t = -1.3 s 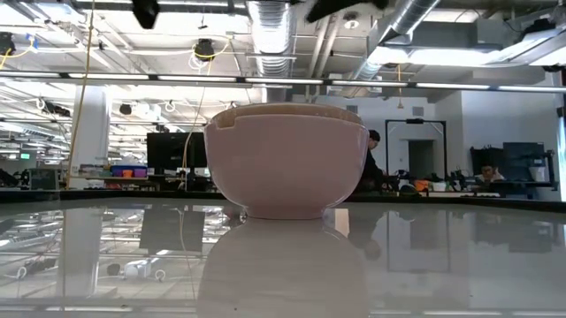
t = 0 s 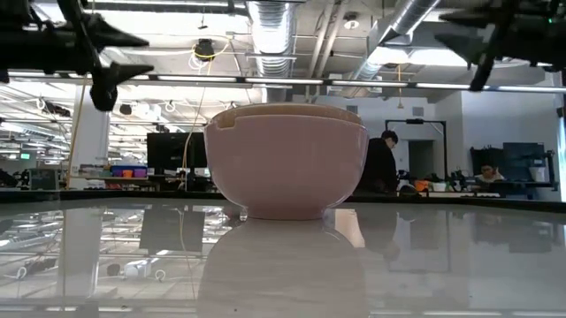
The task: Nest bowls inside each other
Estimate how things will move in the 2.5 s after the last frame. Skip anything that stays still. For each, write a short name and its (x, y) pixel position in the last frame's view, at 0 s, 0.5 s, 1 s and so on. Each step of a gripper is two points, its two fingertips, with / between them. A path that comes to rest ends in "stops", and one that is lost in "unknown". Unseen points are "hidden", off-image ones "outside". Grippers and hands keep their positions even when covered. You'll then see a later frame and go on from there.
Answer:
robot's left gripper: (152, 61)/(147, 39) (156, 95)/(152, 73) (151, 119)/(145, 99) (141, 157)/(131, 141) (145, 167)/(140, 154) (145, 172)/(143, 161)
robot's right gripper: (437, 15)/(432, 34) (441, 52)/(439, 69) (436, 97)/(437, 111) (444, 141)/(442, 154) (448, 153)/(446, 166) (448, 154)/(446, 166)

